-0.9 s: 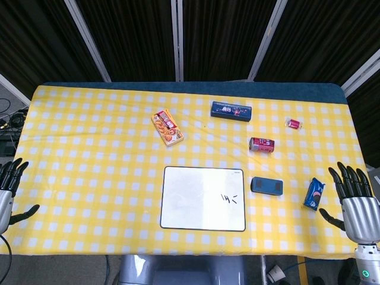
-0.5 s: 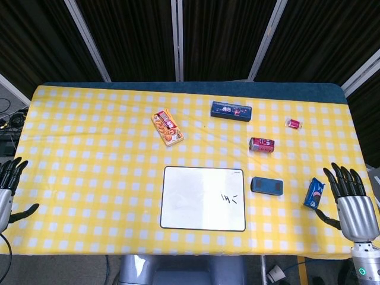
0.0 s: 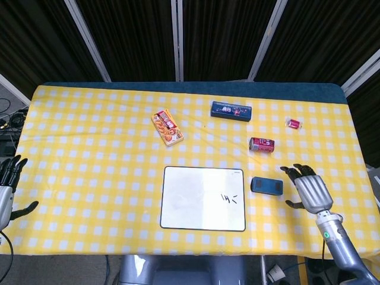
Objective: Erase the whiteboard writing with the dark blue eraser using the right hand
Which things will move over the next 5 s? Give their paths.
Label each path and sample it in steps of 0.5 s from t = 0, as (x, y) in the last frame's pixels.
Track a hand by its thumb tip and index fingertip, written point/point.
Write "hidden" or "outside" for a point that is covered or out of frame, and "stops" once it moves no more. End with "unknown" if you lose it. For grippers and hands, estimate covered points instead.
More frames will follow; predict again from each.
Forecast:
dark blue eraser: (267, 186) (267, 186) (267, 186) (259, 187) (233, 187) (231, 188) (232, 203) (236, 196) (242, 183) (240, 198) (239, 211)
right hand: (286, 201)/(281, 168) (273, 199)/(267, 169) (268, 197)/(262, 169) (259, 195)/(254, 175) (233, 196)/(224, 176) (231, 196)/(221, 176) (234, 212)/(221, 193) (237, 205)/(226, 185) (243, 192)/(233, 172) (241, 207)/(230, 187) (240, 220)/(226, 200)

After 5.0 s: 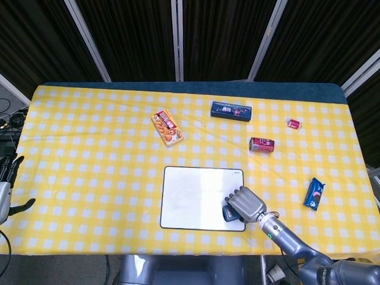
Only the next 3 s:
dark blue eraser: (239, 211) (239, 184) (235, 201) (238, 206) (251, 190) (260, 177) (260, 177)
right hand: (240, 220)/(226, 200) (239, 193)/(230, 173) (236, 210)/(224, 190) (239, 215)/(227, 195) (253, 201)/(241, 177) (267, 192)/(256, 158) (273, 192)/(264, 154)

